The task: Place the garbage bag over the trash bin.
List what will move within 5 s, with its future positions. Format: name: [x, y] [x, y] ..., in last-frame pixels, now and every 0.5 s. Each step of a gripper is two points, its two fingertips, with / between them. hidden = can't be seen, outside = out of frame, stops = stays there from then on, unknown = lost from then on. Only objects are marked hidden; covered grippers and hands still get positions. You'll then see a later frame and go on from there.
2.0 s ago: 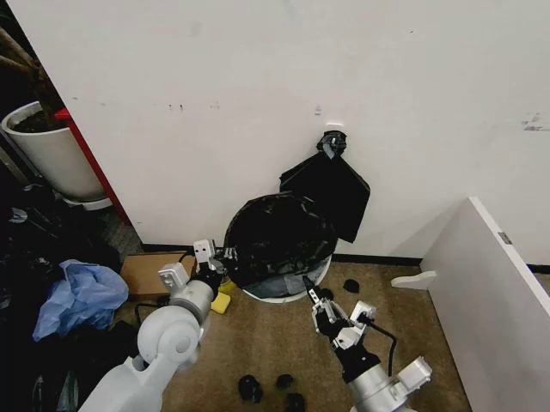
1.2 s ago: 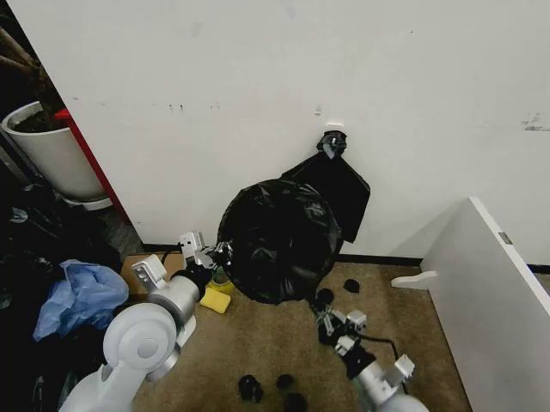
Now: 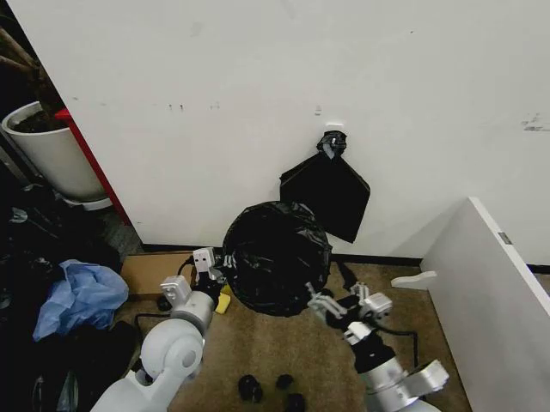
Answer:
black garbage bag: [278, 258] [298, 263] [322, 271] [332, 277] [335, 280] [334, 277] [332, 273] [322, 268] [319, 265] [321, 267] [330, 275]
white trash bin: [278, 260] [298, 264] [322, 270] [331, 275] [334, 276] [333, 272] [331, 269] [322, 267] [319, 264] [321, 265] [329, 272]
robot's left gripper: [234, 246]/[234, 246] [244, 243]/[245, 243] [282, 252]/[282, 252] [287, 252]/[287, 252] [287, 255]/[288, 255] [285, 254]/[286, 254] [287, 249]/[287, 249] [283, 250]/[283, 251] [273, 246]/[274, 246] [274, 247]/[275, 247] [282, 248]/[283, 248]
robot's right gripper: [332, 263]/[302, 271] [313, 280]/[301, 283] [317, 282]/[317, 282] [341, 281]/[341, 281] [346, 275]/[346, 275] [325, 277]/[325, 277] [338, 269]/[338, 269] [334, 250]/[333, 250] [313, 234]/[313, 234] [327, 241]/[327, 241] [316, 256]/[316, 256]

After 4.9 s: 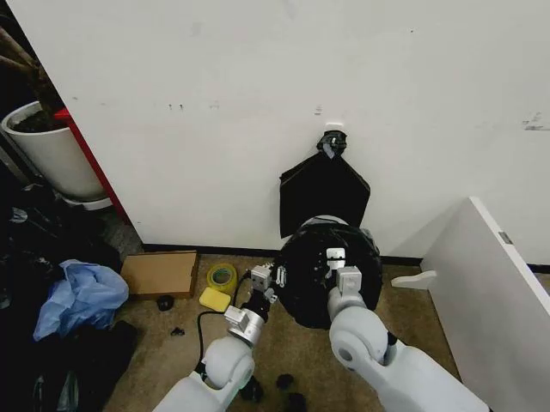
black garbage bag: [328, 274] [337, 279] [320, 269] [303, 259] [283, 249] [283, 251] [286, 250] [288, 250] [289, 253] [287, 252] [283, 248]
white trash bin: [327, 271] [336, 277] [320, 269] [305, 260] [286, 251] [286, 252] [288, 251] [290, 251] [290, 253] [287, 252] [283, 249]
robot's left gripper: [278, 246]/[278, 246] [292, 259]/[292, 259] [290, 258]/[290, 259] [275, 248]/[276, 248] [242, 241]/[242, 241] [246, 245]/[246, 245] [248, 248]/[249, 248] [250, 247]/[250, 247] [250, 249]/[250, 249] [247, 247]/[247, 247] [244, 243]/[244, 243]
robot's right gripper: [315, 257]/[315, 257] [327, 243]/[327, 243] [337, 243]/[337, 243] [304, 244]/[301, 245] [326, 255]/[301, 256] [343, 270]/[313, 269] [335, 266]/[323, 266] [335, 262]/[335, 262] [341, 263]/[341, 263] [326, 269]/[321, 267] [350, 259]/[328, 260]

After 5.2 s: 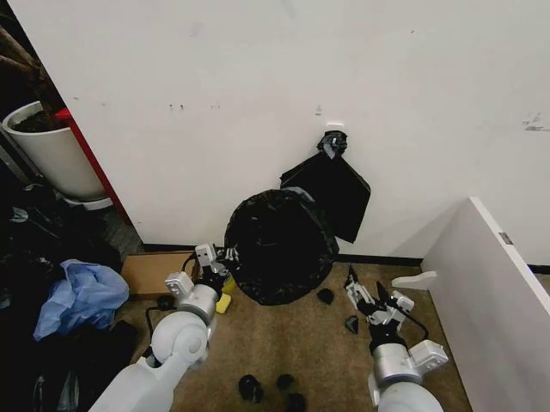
black garbage bag: [281, 246] [285, 266] [278, 291] [276, 288] [276, 290] [278, 299] [280, 309] [283, 319] [277, 320] [271, 321] [266, 322]
white trash bin: [282, 248] [286, 265] [282, 282] [281, 279] [281, 279] [281, 291] [282, 305] [282, 319] [276, 320] [271, 322] [266, 323]
robot's left gripper: [241, 239]/[241, 238] [243, 246]/[243, 246] [243, 258]/[243, 259] [236, 254]/[236, 254] [240, 256]/[241, 256] [241, 255]/[241, 255] [236, 250]/[236, 251] [243, 256]/[244, 256] [237, 300]/[249, 298] [218, 309]/[248, 304] [212, 309]/[244, 305]
robot's right gripper: [375, 272]/[347, 263] [387, 240]/[360, 231] [333, 234]/[315, 242] [329, 242]/[313, 263] [340, 234]/[317, 249] [345, 233]/[321, 248] [346, 223]/[323, 237] [350, 217]/[319, 225] [344, 226]/[312, 236] [344, 232]/[312, 242] [344, 236]/[312, 246]

